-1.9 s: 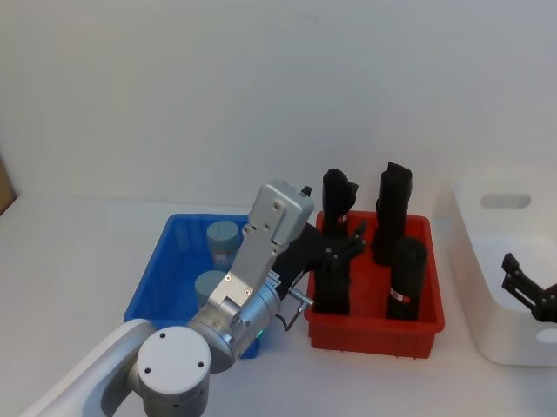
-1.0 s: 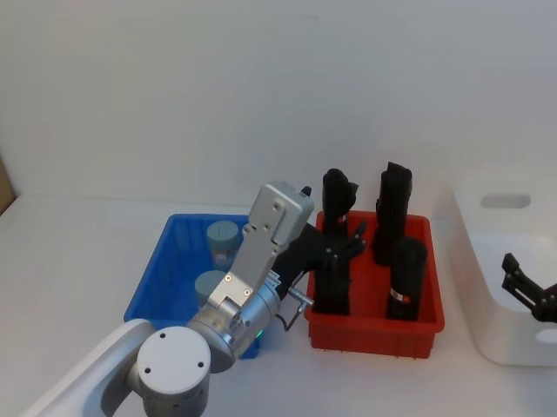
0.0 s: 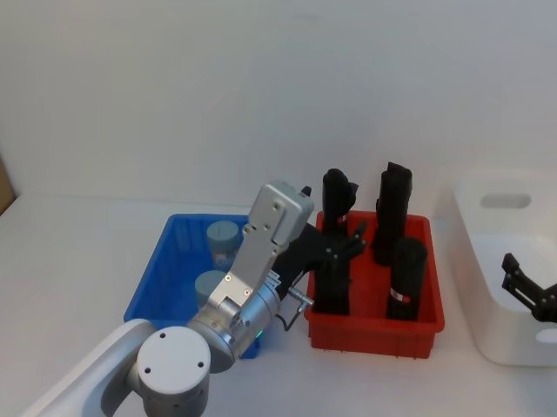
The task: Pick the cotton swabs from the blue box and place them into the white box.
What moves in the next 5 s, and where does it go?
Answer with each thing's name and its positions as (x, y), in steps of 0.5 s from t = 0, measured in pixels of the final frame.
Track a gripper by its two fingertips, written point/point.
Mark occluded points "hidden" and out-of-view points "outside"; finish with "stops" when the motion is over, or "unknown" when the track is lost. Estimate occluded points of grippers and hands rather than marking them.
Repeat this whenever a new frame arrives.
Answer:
left gripper: (307, 189)/(363, 225) (307, 189)/(363, 225) (307, 189)/(363, 225) (307, 189)/(363, 225) (307, 189)/(363, 225) (307, 189)/(363, 225) (307, 189)/(363, 225) (307, 189)/(363, 225) (307, 189)/(363, 225) (301, 190)/(358, 224) (266, 201)/(324, 231)
right gripper: (508, 258)/(555, 239) (508, 258)/(555, 239) (508, 258)/(555, 239) (498, 259)/(555, 242) (473, 275)/(533, 251) (444, 277)/(502, 253) (416, 274)/(472, 253) (387, 272)/(442, 254) (385, 268)/(435, 253) (385, 264)/(427, 252) (389, 263)/(422, 253)

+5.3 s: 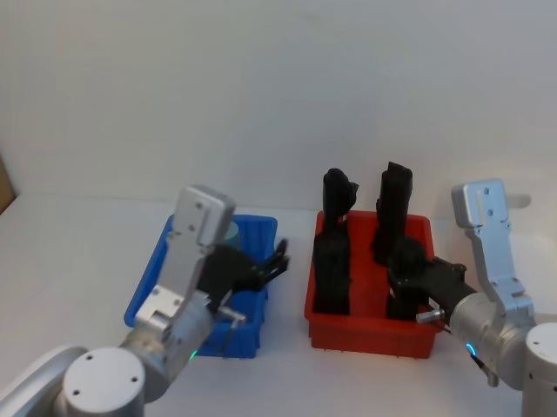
left gripper: (226, 215)/(284, 243) (201, 244)/(256, 268) (190, 258)/(244, 280) (189, 263)/(241, 283) (190, 269)/(241, 288) stops

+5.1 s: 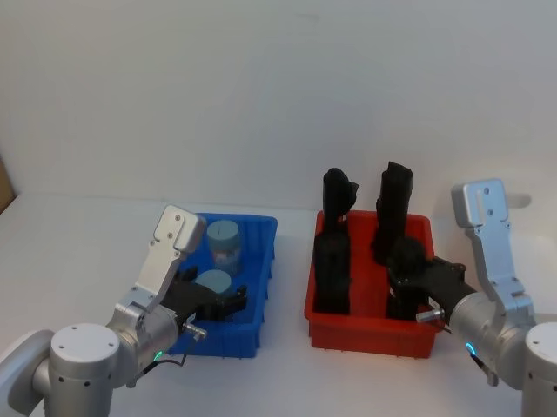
black roll of bags: (406, 279) (410, 271) (414, 264) (425, 244) (477, 173) (555, 123) hidden hidden (554, 238) (551, 243) (548, 252)
cotton swab jar with blue lid: (214, 298) (215, 297) (216, 297) (217, 292) (218, 260) (224, 195) (258, 116) (275, 84) (288, 91) (301, 98) (313, 101)
left gripper: (194, 269)/(244, 288) (197, 270)/(242, 287) (200, 271)/(240, 286) (202, 268)/(238, 282) (201, 237)/(238, 253) (209, 170)/(245, 184) (243, 86)/(280, 104) (260, 52)/(298, 71) (274, 56)/(313, 81) (288, 61)/(327, 89) (301, 63)/(339, 91)
right gripper: (389, 263)/(422, 253) (395, 252)/(428, 241) (401, 240)/(434, 230) (414, 217)/(447, 208) (468, 148)/(502, 140) outside outside outside (548, 202)/(555, 195) (544, 207)/(555, 199) (538, 215)/(555, 207)

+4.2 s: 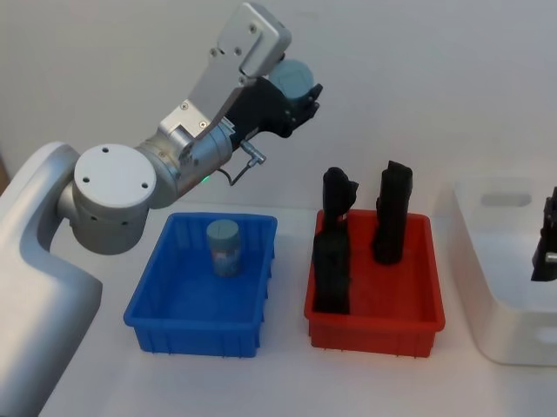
black roll of bags: (554, 238) (550, 247) (546, 256) (543, 262) (544, 260) (548, 267) (546, 267) hidden (546, 267) stops
cotton swab jar with blue lid: (293, 96) (306, 100) (318, 103) (329, 104) (337, 97) (353, 94) (380, 108) (401, 122) (404, 130) (396, 136) (394, 141)
left gripper: (280, 60)/(319, 88) (293, 62)/(332, 90) (306, 64)/(344, 92) (318, 65)/(356, 92) (325, 58)/(363, 85) (341, 56)/(378, 82) (369, 69)/(405, 95) (391, 83)/(426, 109) (394, 90)/(428, 116) (387, 97)/(421, 123) (385, 102)/(419, 126)
right gripper: (548, 202)/(555, 195) (542, 210)/(555, 202) (535, 218)/(555, 210) (529, 223)/(555, 214) (519, 214)/(555, 202) (494, 201)/(553, 189) (465, 195)/(533, 185) (435, 198)/(502, 176) (406, 199)/(472, 168) (395, 199)/(459, 164) (383, 196)/(445, 163)

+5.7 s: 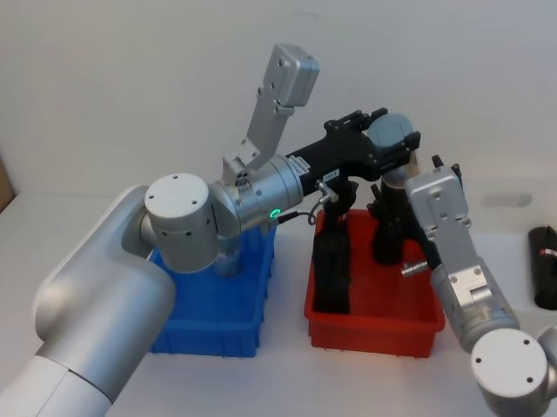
cotton swab jar with blue lid: (393, 150) (393, 156) (393, 158) (394, 159) (398, 160) (425, 167) (485, 186) (526, 200) hidden (543, 318) (542, 318)
left gripper: (384, 111)/(418, 136) (384, 118)/(417, 142) (383, 120)/(416, 144) (382, 121)/(418, 146) (379, 120)/(420, 149) stops
right gripper: (374, 187)/(436, 158) (371, 184)/(433, 154) (372, 181)/(423, 156) (376, 178)/(413, 162) (379, 179)/(417, 163) (405, 183)/(444, 172) (461, 197)/(502, 194) (520, 206)/(548, 211) (552, 197)/(555, 212) (555, 191)/(555, 213) outside

